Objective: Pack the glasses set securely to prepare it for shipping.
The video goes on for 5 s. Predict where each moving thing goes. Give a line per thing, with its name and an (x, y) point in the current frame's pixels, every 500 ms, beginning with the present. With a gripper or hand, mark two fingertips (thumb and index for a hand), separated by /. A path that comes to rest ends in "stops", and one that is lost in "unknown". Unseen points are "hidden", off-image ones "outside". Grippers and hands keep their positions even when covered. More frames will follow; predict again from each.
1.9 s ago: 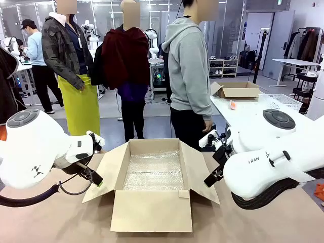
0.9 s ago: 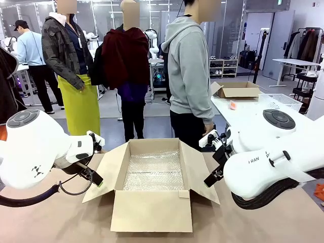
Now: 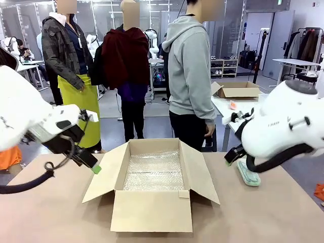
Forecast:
green glasses case: (249, 172) (249, 172) (249, 172) (249, 172) (249, 172) (249, 172) (250, 172) (252, 173) (255, 161) (256, 152) (254, 150)
pink glasses case: hidden hidden hidden (235, 95) (236, 93) (240, 92) (244, 90) hidden hidden hidden hidden
hand on the left: (212, 133)/(205, 136) (213, 130)/(208, 133) (262, 97)/(265, 99) (274, 95)/(278, 98) (271, 90)/(274, 94) (258, 83)/(258, 87) (247, 84)/(247, 89) (245, 84)/(248, 89) (235, 88)/(235, 93) (232, 90)/(230, 95) (230, 90)/(228, 96)
hand on the right: outside (229, 98)/(226, 104) (233, 94)/(231, 100) (231, 93)/(234, 98) (230, 91)/(232, 97) (231, 91)/(232, 96) outside outside outside outside outside
robot's left gripper: (99, 171)/(84, 163) (86, 152)/(75, 140) (83, 141)/(74, 127) stops
robot's right gripper: (246, 156)/(228, 164) (263, 156)/(243, 158) (260, 164)/(241, 165) (260, 161)/(241, 161) (260, 164)/(241, 164) (258, 170)/(240, 170) (255, 172)/(241, 172) (253, 172)/(243, 172) (258, 159)/(245, 159) (256, 151)/(243, 153) (257, 152)/(245, 154)

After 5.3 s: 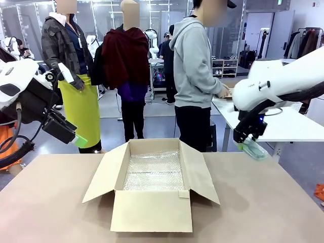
green glasses case: (253, 149) (219, 141) (184, 134) (165, 141) (158, 155) (156, 161) (155, 165) stops
hand on the left: (228, 91)/(227, 96) (225, 96)/(224, 100) (222, 101)/(221, 105) outside outside outside outside outside outside outside (228, 126)/(231, 135)
hand on the right: (227, 87)/(230, 92) (227, 92)/(228, 97) (228, 98)/(226, 102) outside outside outside outside outside outside outside (235, 114)/(229, 119)
robot's left gripper: (84, 143)/(75, 129) (84, 143)/(75, 129) (84, 143)/(75, 129) (84, 143)/(75, 129) (84, 143)/(75, 129) (84, 143)/(75, 129) (84, 143)/(75, 129) (84, 143)/(75, 129) (84, 143)/(75, 129) (84, 143)/(75, 129) (87, 131)/(76, 124)
robot's right gripper: (251, 144)/(239, 148) (220, 121)/(214, 128) (177, 124)/(175, 132) (160, 141)/(160, 149) (155, 154)/(155, 162) (153, 157)/(153, 165) (153, 156)/(153, 167) (155, 152)/(154, 164) (155, 153)/(155, 165) (155, 153)/(155, 165) (159, 140)/(158, 152)

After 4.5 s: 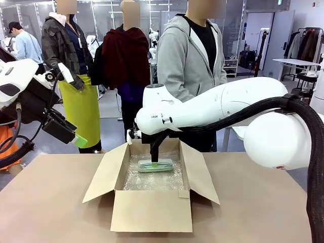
pink glasses case: hidden (235, 130) (242, 160) (250, 170) (253, 172) stops
hand on the left: outside (228, 126)/(231, 135) (231, 158)/(244, 153) (239, 168)/(256, 162) (235, 156)/(244, 154) (224, 133)/(221, 138) (225, 123)/(222, 128) (229, 118)/(228, 123) (238, 122)/(242, 127) (236, 117)/(236, 122) (237, 115)/(236, 120)
hand on the right: outside (235, 114)/(229, 119) (231, 111)/(226, 117) outside outside (226, 102)/(223, 108) (227, 99)/(223, 104) (227, 99)/(223, 103) (228, 102)/(225, 106) outside outside
robot's left gripper: (84, 143)/(75, 129) (87, 131)/(76, 124) (84, 119)/(75, 122) (78, 122)/(71, 124) (75, 123)/(68, 122) stops
robot's right gripper: (155, 153)/(155, 165) (159, 140)/(158, 152) (184, 128)/(178, 141) (229, 140)/(214, 151) (261, 153)/(241, 159) (271, 156)/(249, 161) (266, 155)/(245, 158) (263, 158)/(243, 159) (262, 162)/(243, 162) (260, 167)/(242, 167) (257, 172)/(240, 171)

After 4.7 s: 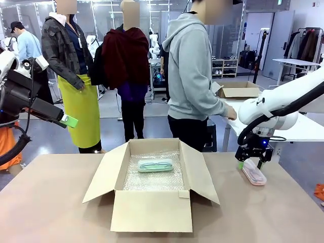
pink glasses case: (253, 172) (253, 172) (253, 172) (255, 163) (258, 148) (234, 140) (201, 138) (168, 147) (157, 163) (155, 177) (156, 179)
hand on the left: (235, 114)/(233, 120) (238, 115)/(238, 120) (242, 116)/(244, 121) (244, 116)/(246, 121) (244, 117)/(246, 121) (247, 107)/(247, 112) (249, 97)/(247, 102) outside outside (254, 54)/(256, 57) outside
hand on the right: outside outside (234, 93)/(236, 98) outside outside outside (246, 86)/(248, 90) outside outside outside outside
robot's right gripper: (259, 169)/(241, 168) (256, 174)/(240, 173) (252, 174)/(245, 173) (260, 162)/(247, 162) (260, 145)/(248, 147) (232, 135)/(227, 141) (196, 137)/(196, 144) (165, 144)/(166, 152) (154, 163)/(155, 171) (151, 177)/(151, 186) (154, 182)/(153, 191)

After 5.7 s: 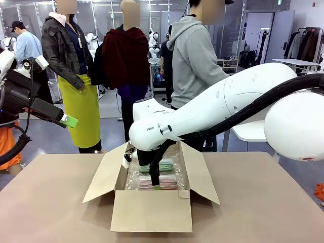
robot's left gripper: (75, 123)/(68, 123) (75, 123)/(68, 123) (75, 123)/(68, 123) (75, 123)/(68, 123) (75, 123)/(68, 123) (75, 123)/(68, 123) (75, 123)/(68, 123) (75, 123)/(68, 123) (75, 124)/(68, 123) (76, 120)/(67, 122) (73, 110)/(66, 125)
robot's right gripper: (157, 177)/(157, 191) (158, 175)/(158, 188) (159, 175)/(158, 188) (158, 175)/(158, 188) (158, 174)/(158, 187) (174, 154)/(171, 167) (201, 147)/(194, 159) (257, 151)/(244, 158) (266, 139)/(252, 146) stops

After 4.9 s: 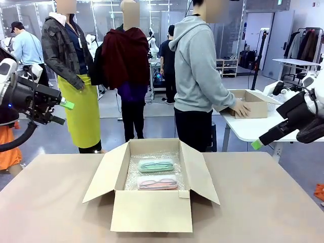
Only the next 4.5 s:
robot's left gripper: (73, 108)/(64, 122) (75, 133)/(67, 150) (78, 140)/(71, 157) (77, 141)/(70, 158) (83, 150)/(75, 166) (90, 162)/(84, 177) (96, 163)/(92, 179) (102, 164)/(101, 176) (99, 161)/(100, 166) (100, 163)/(100, 165)

